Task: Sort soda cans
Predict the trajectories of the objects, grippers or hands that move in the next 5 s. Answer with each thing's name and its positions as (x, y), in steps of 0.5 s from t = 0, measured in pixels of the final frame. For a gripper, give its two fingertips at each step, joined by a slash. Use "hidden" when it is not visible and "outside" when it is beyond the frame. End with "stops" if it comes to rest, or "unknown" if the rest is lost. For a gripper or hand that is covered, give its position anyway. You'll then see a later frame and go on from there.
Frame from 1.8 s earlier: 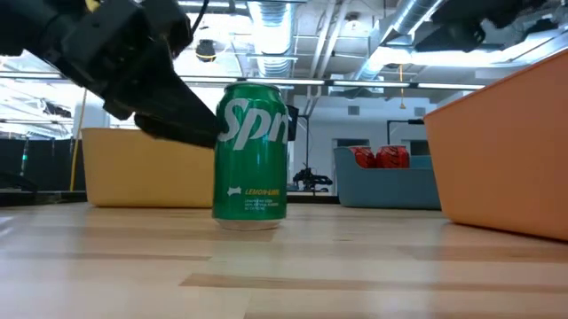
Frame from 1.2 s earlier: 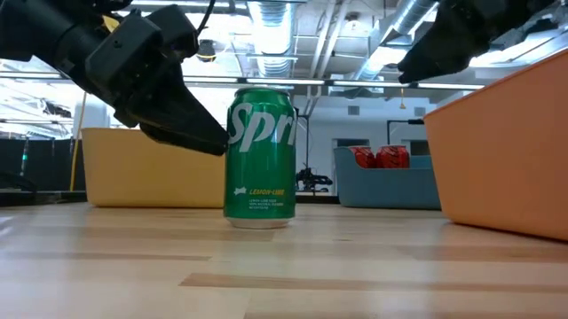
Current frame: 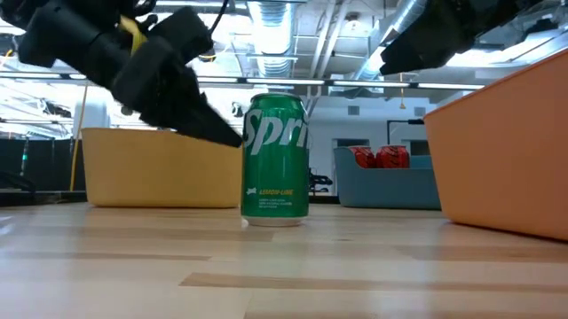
green Sprite can: (276, 159) (276, 159) (276, 159) (282, 159) (290, 159) (322, 125) (333, 102) (328, 89) (328, 91) (328, 91) (358, 78)
robot's left gripper: (242, 142)/(242, 139) (212, 149)/(209, 150) (230, 136)/(224, 121) (285, 161)/(294, 155) (314, 170)/(321, 168) (351, 143)/(363, 136) (354, 110)/(371, 98) (350, 102)/(366, 93) (351, 100)/(368, 91) (351, 102)/(368, 92) (347, 83)/(369, 64)
robot's right gripper: (381, 59)/(382, 72) (381, 58)/(383, 73) (377, 50)/(379, 67) (380, 51)/(380, 67) (383, 54)/(382, 70) (389, 4)/(365, 39) outside/(353, 25) (344, 14)/(318, 60) (319, 40)/(305, 74) (324, 48)/(311, 76) (358, 30)/(335, 61)

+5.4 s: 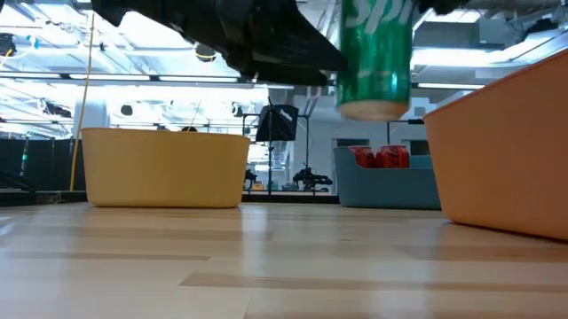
green Sprite can: (375, 41) (436, 7) (485, 0) (524, 49) (535, 115) hidden hidden hidden hidden hidden hidden
yellow plastic bin: (165, 167) (165, 167) (165, 167) (165, 167) (165, 167) (165, 167) (165, 167) (170, 168) (177, 169) (183, 170) (186, 171)
robot's left gripper: (326, 80)/(343, 64) (314, 77)/(329, 71) (287, 106)/(308, 106) (272, 122)/(293, 127) (255, 130)/(277, 140) (241, 128)/(268, 138) (199, 125)/(229, 130) (167, 126)/(195, 128) (140, 164)/(162, 166) (166, 166)/(187, 169) (169, 162)/(189, 166)
robot's right gripper: outside/(352, 25) outside outside outside/(501, 21) (531, 72)/(511, 88) (519, 112)/(507, 127) (510, 104)/(497, 128) outside/(487, 40) outside/(462, 10) (433, 50)/(440, 62) (391, 94)/(395, 103)

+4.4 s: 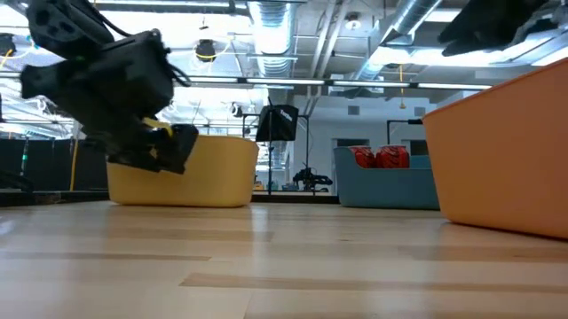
blue plastic bin: (398, 180) (398, 180) (398, 180) (398, 180) (402, 179) (406, 179) stops
robot's left gripper: (163, 166)/(185, 168) (167, 166)/(188, 170) (174, 124)/(191, 122) (173, 114)/(190, 111) stops
robot's right gripper: (437, 41)/(443, 55) (404, 80)/(407, 90) (386, 155)/(391, 158) (381, 168)/(383, 169) (392, 173)/(392, 173) (411, 170)/(411, 170) (399, 135)/(398, 136) (455, 91)/(452, 97) outside outside outside

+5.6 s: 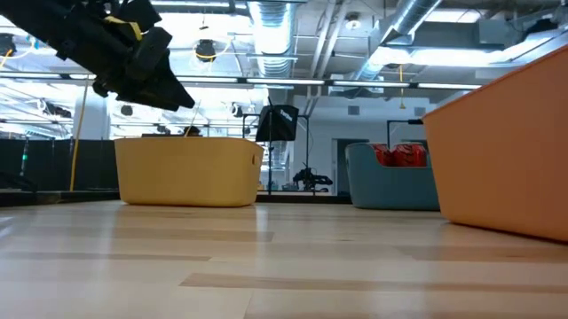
robot's left gripper: (180, 105)/(194, 102) (193, 77)/(203, 76) (194, 55)/(194, 55) (205, 54)/(205, 54) (215, 82)/(215, 82) (217, 79)/(217, 79) (194, 45)/(194, 45) (160, 27)/(160, 27) (160, 55)/(160, 55) (160, 77)/(160, 77) (159, 85)/(159, 85)
robot's right gripper: outside (453, 25)/(453, 26) outside outside outside outside outside outside (399, 22)/(399, 22) (409, 29)/(409, 29) (420, 45)/(420, 45)

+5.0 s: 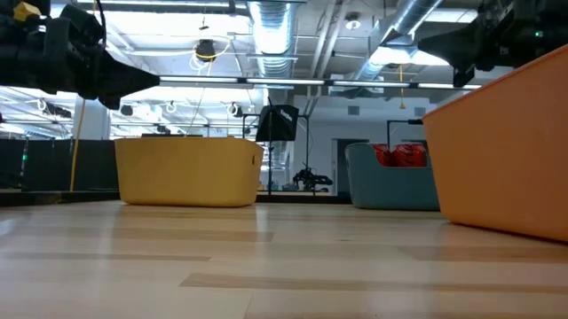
robot's left gripper: (159, 85)/(159, 85) (158, 94)/(158, 94) (158, 96)/(158, 96) (157, 102)/(157, 102) (156, 104)/(156, 104) stops
robot's right gripper: (420, 45)/(420, 45) (432, 55)/(432, 55) (438, 57)/(438, 57) (435, 67)/(435, 67) (440, 60)/(440, 60) (441, 59)/(439, 60) (440, 78)/(439, 79) (442, 92)/(440, 94) (446, 114)/(444, 115) stops

